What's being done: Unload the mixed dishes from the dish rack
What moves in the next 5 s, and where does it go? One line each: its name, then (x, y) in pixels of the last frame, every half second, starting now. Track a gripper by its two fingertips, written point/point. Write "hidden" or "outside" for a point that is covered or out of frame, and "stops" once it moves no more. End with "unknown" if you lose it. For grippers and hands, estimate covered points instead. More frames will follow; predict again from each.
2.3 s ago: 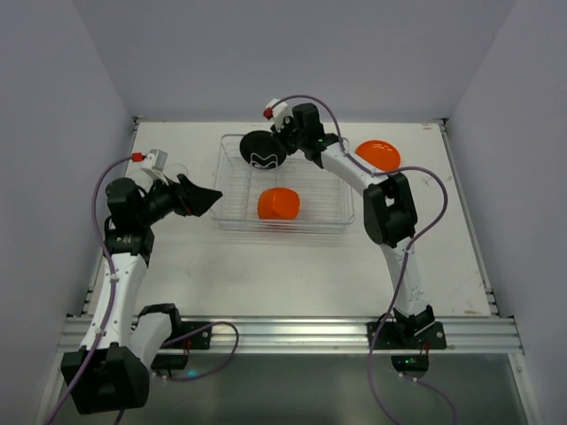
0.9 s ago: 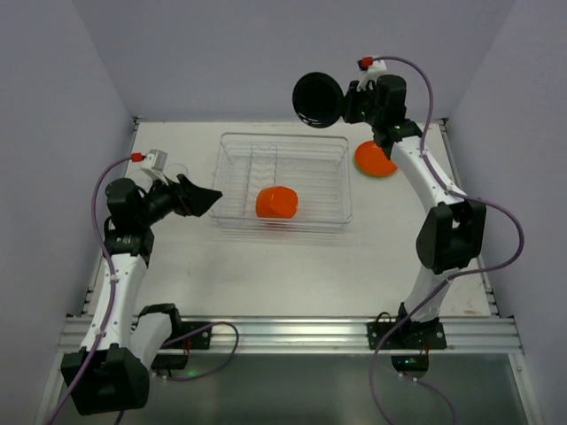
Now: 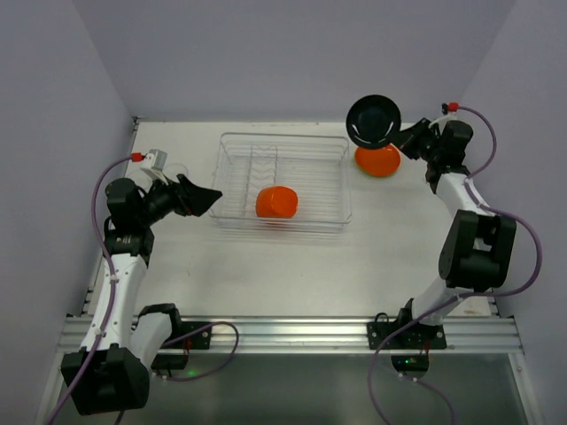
black plate: (373, 121) (374, 134) (379, 143) (381, 147) (381, 151) (380, 154) stops
robot's right gripper: (388, 136)/(388, 137) (387, 149)/(387, 150) (390, 158)/(391, 159) (393, 162)/(393, 163) (391, 165)/(391, 166) (390, 164)/(391, 166) (389, 164)/(391, 169) (385, 158)/(391, 173) (384, 155)/(393, 173) (384, 148)/(397, 170) (379, 158)/(393, 179)

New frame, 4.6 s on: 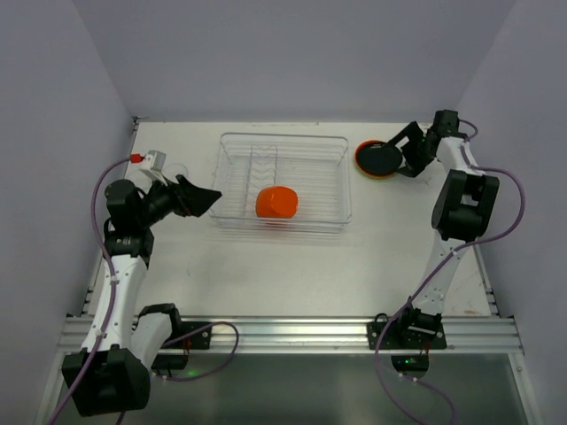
robot's right gripper: (382, 149)/(395, 171) (377, 166)/(392, 188) (364, 177)/(383, 195) (364, 189)/(385, 200) (355, 202)/(372, 208) (344, 202)/(360, 201) (309, 202)/(323, 198) (278, 197)/(294, 196) (272, 195)/(290, 197) (273, 194)/(292, 196) (277, 203)/(297, 206)

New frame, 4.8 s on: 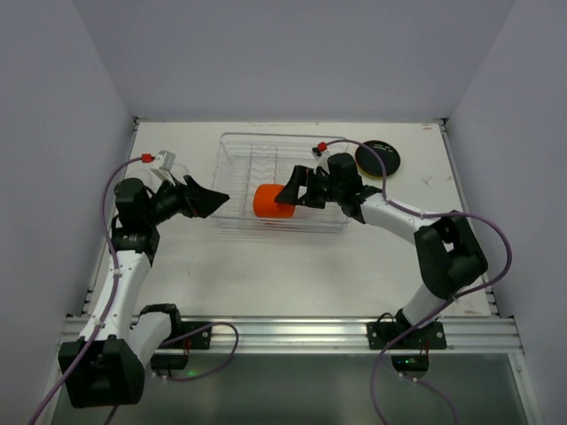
orange bowl: (274, 201) (276, 200) (277, 200) (277, 200) (278, 200) (280, 200) (288, 200) stops
robot's left gripper: (210, 191)/(228, 195) (213, 191)/(230, 195) (234, 196)/(246, 196) (243, 194)/(251, 190) (254, 197)/(260, 194) (261, 196)/(266, 193) (268, 201)/(271, 198) (273, 194)/(278, 190) (282, 193)/(287, 190) stops

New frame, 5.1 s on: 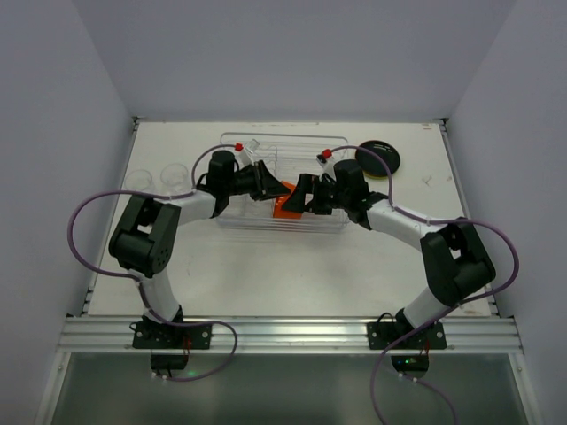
orange bowl: (289, 200) (289, 197) (289, 191) (276, 172) (253, 145) (202, 164) (176, 201) (169, 220) (178, 220) (174, 216) (172, 214)
robot's left gripper: (287, 192)/(290, 190) (289, 191)/(289, 191) (290, 189)/(290, 189) (296, 167)/(296, 167) (273, 136)/(273, 136) (212, 162)/(212, 162) (189, 196)/(189, 196) (187, 212)/(188, 212) (195, 212)/(196, 212) (190, 206)/(191, 206) (187, 204)/(189, 204)
robot's right gripper: (282, 207)/(302, 208) (282, 207)/(302, 208) (288, 203)/(309, 203) (305, 199)/(329, 197) (307, 203)/(331, 201) (303, 207)/(326, 205) (299, 215)/(319, 213) stops

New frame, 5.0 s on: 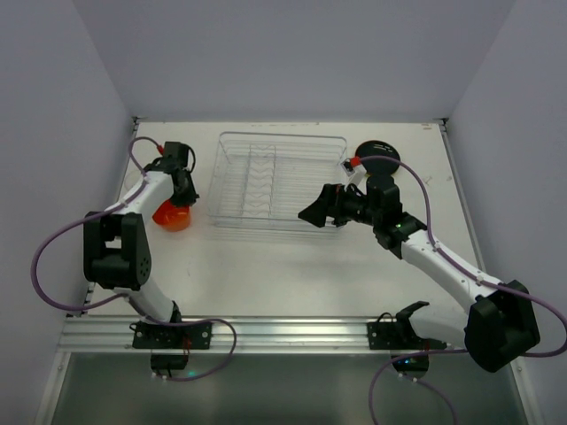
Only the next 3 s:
robot's left gripper: (186, 204)/(189, 204) (182, 202)/(193, 199) (165, 188)/(195, 179) (164, 181)/(196, 172) (182, 193)/(210, 190) (190, 210)/(216, 210) (196, 214)/(221, 215)
robot's right gripper: (299, 214)/(318, 210) (299, 214)/(318, 210) (299, 214)/(318, 210) (305, 210)/(323, 205) (327, 208)/(349, 200) (337, 231)/(359, 225) (338, 232)/(361, 224)

